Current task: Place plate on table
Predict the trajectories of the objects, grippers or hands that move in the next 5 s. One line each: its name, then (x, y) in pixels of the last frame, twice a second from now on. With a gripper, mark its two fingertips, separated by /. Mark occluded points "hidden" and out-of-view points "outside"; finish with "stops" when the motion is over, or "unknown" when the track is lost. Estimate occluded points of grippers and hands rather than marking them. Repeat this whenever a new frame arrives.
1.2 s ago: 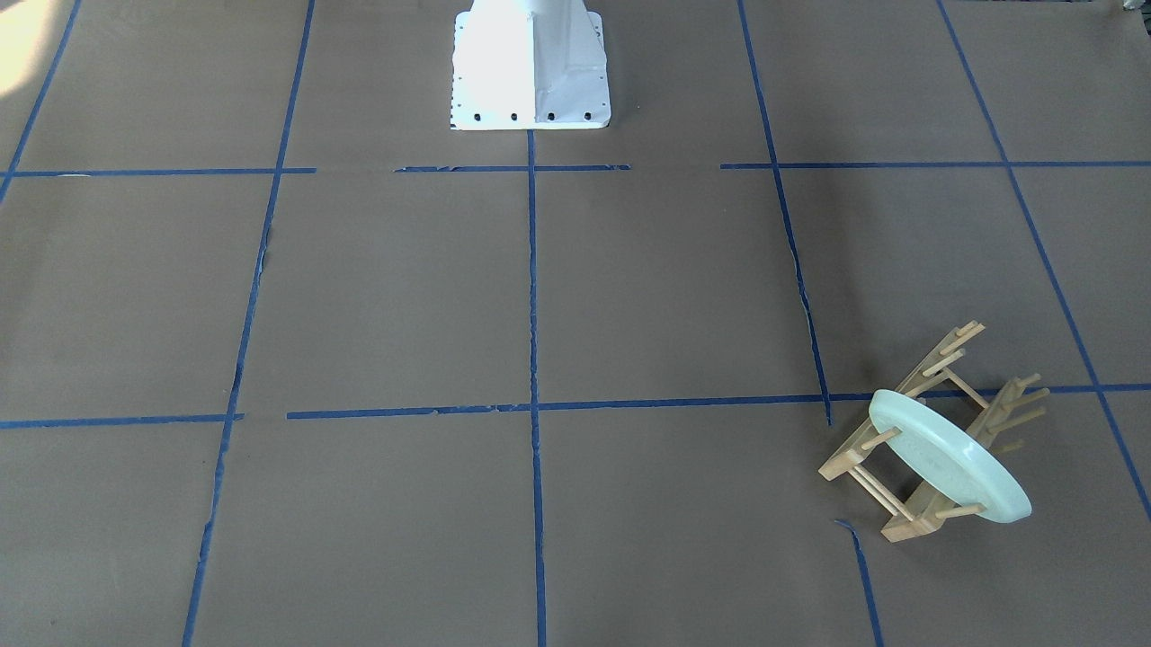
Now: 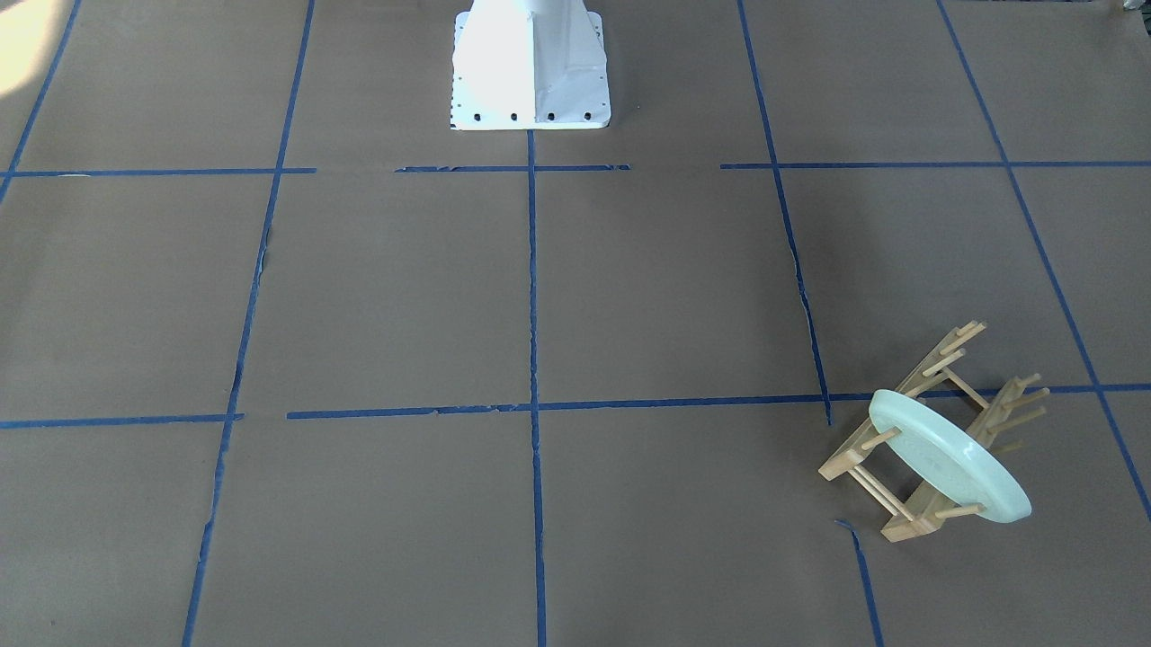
light blue plate: (950, 455) (950, 455) (950, 455) (950, 455) (950, 455) (952, 453) (956, 450) (889, 424) (796, 390) (703, 356) (685, 293)
robot's left gripper: outside outside (1101, 365)/(1092, 384) (1018, 429)/(1036, 461) (1007, 463)/(1027, 495) (992, 470)/(1007, 496) (992, 477)/(992, 478) (1035, 475)/(1036, 476) (876, 464)/(876, 466) (646, 372)/(645, 373) (627, 322)/(626, 323)

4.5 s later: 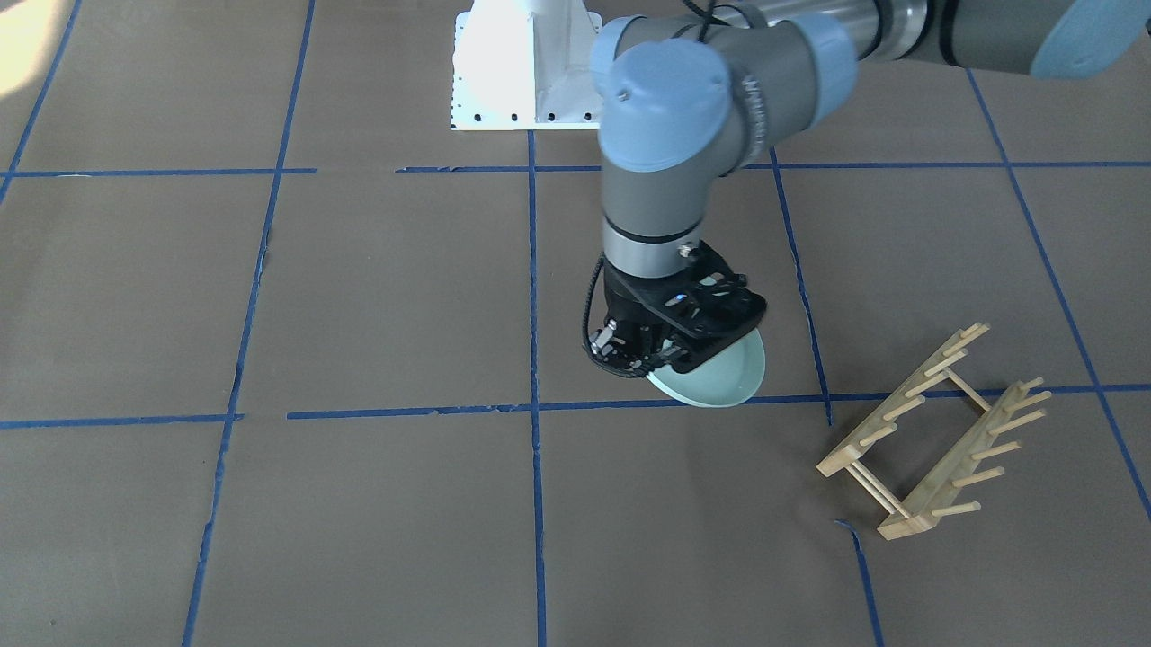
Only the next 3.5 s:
light blue plate: (703, 356) (685, 293) (683, 284) stops
robot's left gripper: (646, 372)/(645, 373) (627, 322)/(626, 323) (633, 307)/(632, 307) (659, 292)/(624, 309) (786, 321)/(710, 331) outside/(1059, 327) outside outside

